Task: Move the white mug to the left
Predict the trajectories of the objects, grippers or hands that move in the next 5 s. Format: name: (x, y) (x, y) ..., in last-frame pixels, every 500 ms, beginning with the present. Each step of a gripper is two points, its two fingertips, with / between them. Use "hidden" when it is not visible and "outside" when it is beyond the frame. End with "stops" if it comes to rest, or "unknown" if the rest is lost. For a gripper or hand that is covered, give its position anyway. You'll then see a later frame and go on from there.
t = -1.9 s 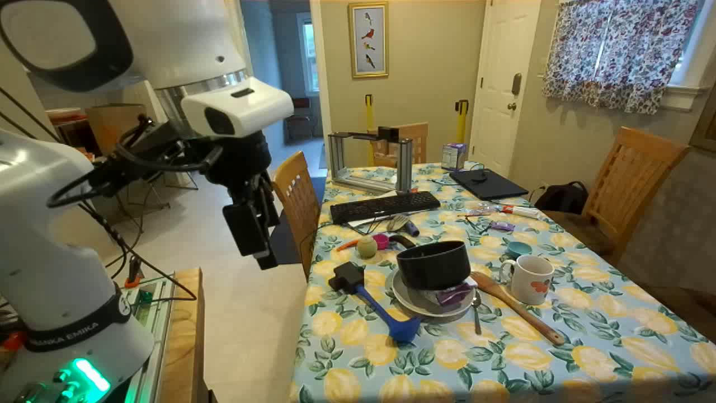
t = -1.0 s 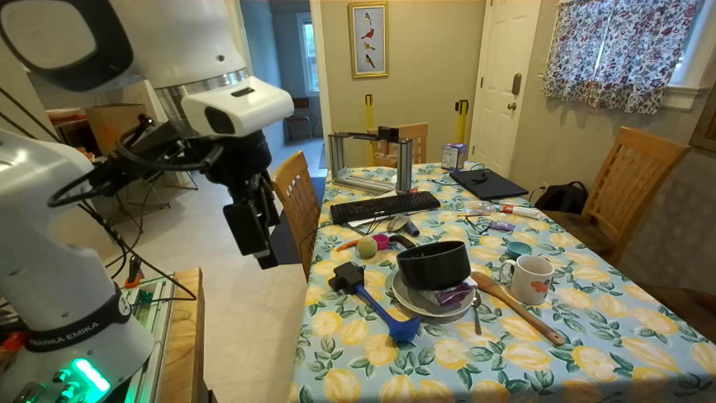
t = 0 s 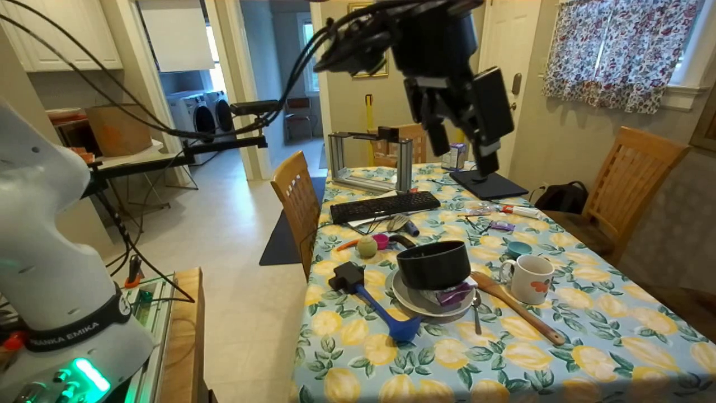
gripper: (488, 173)/(445, 156) (532, 145)/(499, 130) (541, 145)/(508, 130) (550, 164)/(534, 142) (548, 189)/(544, 168) (522, 214)/(521, 196) (512, 230)/(512, 211) (499, 270)/(500, 251) (494, 275)/(496, 258) (504, 283)/(490, 264) (524, 283)/(494, 268)

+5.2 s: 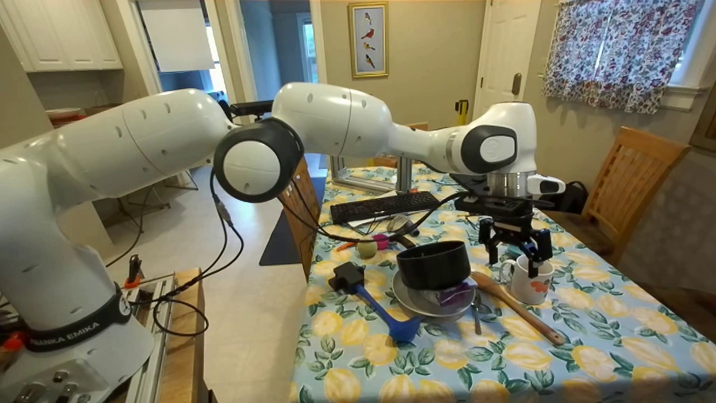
gripper: (532, 277)/(496, 265) (541, 269)/(500, 261) (546, 265)/(504, 259) (564, 246)/(520, 251) (550, 235)/(511, 246) (526, 237)/(492, 246) (534, 254)/(499, 264) (538, 259)/(506, 274) (539, 256)/(507, 271) (534, 268)/(502, 282) (529, 274)/(509, 283)

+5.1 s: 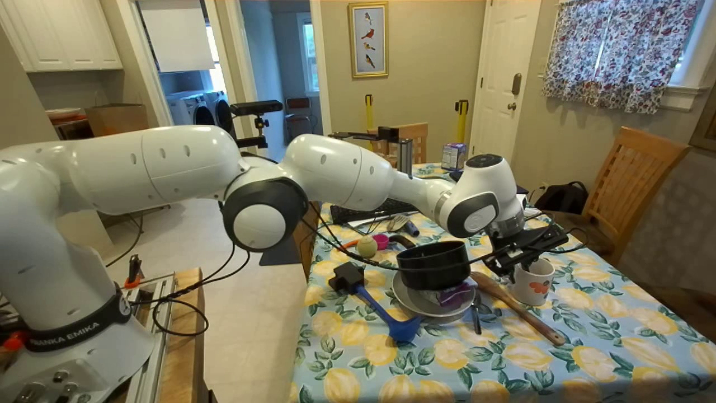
white mug with orange design: (530, 281) (535, 277) (521, 221) (499, 191) (477, 191) (456, 191) (443, 206) (439, 214) (433, 212) (428, 215) (428, 224)
gripper: (527, 275)/(512, 282) (522, 279)/(519, 280) (523, 223)/(520, 225) (476, 170)/(474, 172) (471, 162)/(468, 164) (454, 189)/(452, 190) (436, 206)/(434, 207) (433, 212)/(431, 213) (428, 211)/(426, 212) (426, 215)/(424, 216) (425, 224)/(422, 225)

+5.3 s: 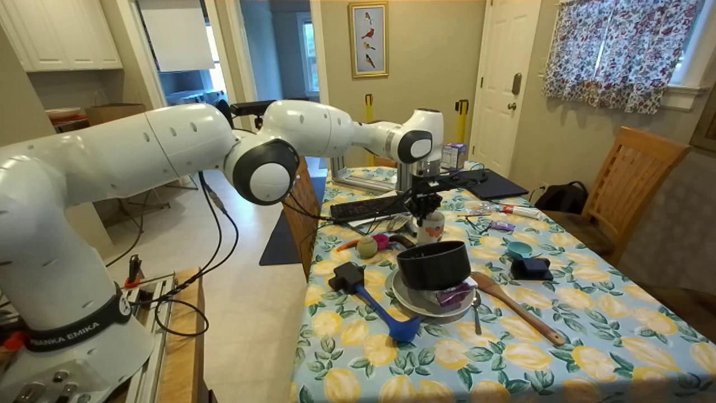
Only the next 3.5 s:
gripper: (423, 225)/(421, 226) (423, 225)/(421, 226) (427, 224)/(418, 226) (442, 209)/(421, 217) (471, 180)/(447, 193) (478, 179)/(450, 191) (477, 179)/(450, 191) unknown

